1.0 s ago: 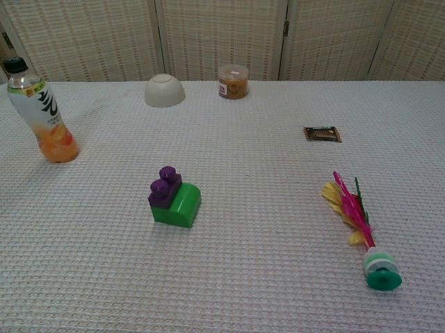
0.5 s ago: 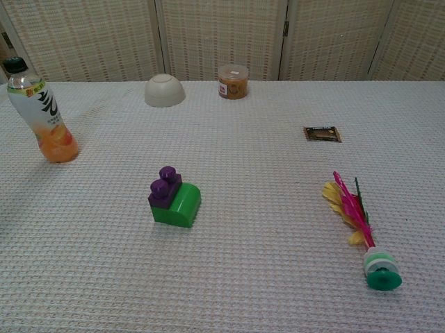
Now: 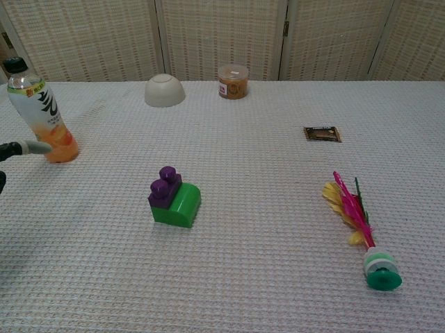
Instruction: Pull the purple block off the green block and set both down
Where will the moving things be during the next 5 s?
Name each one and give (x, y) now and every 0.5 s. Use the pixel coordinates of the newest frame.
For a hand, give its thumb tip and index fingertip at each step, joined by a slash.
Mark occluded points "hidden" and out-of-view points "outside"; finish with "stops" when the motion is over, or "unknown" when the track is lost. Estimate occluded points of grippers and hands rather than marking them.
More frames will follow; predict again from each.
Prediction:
purple block: (165, 188) (165, 188) (165, 188) (165, 188) (165, 189) (167, 190) (170, 173) (165, 150) (180, 132) (183, 118) (185, 113)
green block: (177, 204) (177, 204) (177, 204) (177, 204) (177, 205) (178, 206) (185, 188) (185, 164) (201, 147) (205, 133) (207, 129)
left robot hand: (0, 219)/(51, 148) (73, 202)/(105, 139) (139, 208)/(159, 155) (163, 206)/(176, 163) (165, 207)/(177, 171) (167, 209)/(178, 175) (173, 194)/(180, 158) (172, 169)/(173, 134) (189, 150)/(182, 114) (193, 136)/(184, 100) (195, 131)/(185, 94)
right robot hand: outside outside outside outside outside outside outside (444, 166)/(423, 109) (361, 166)/(347, 109) (289, 173)/(284, 120) (254, 161)/(255, 113)

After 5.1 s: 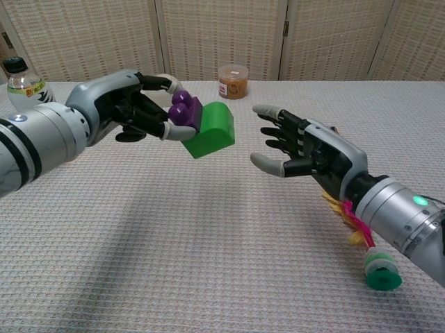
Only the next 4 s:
purple block: (186, 112) (197, 119) (195, 117) (190, 114) (165, 100) (125, 131) (108, 171) (108, 188) (108, 188)
green block: (208, 129) (218, 138) (217, 135) (220, 135) (252, 129) (292, 115) (328, 148) (314, 178) (299, 164)
left robot hand: (195, 132)/(185, 94) (207, 139)/(197, 101) (204, 137)/(193, 100) (200, 131)/(194, 97) (174, 120)/(170, 83) (131, 148)/(132, 117) (111, 188)/(116, 157) (109, 194)/(117, 147) (107, 178)/(118, 124)
right robot hand: (251, 156)/(253, 108) (227, 156)/(230, 114) (220, 148)/(227, 112) (225, 150)/(233, 115) (257, 145)/(264, 109) (303, 134)/(293, 88) (340, 163)/(320, 124) (340, 191)/(309, 136) (351, 164)/(317, 100)

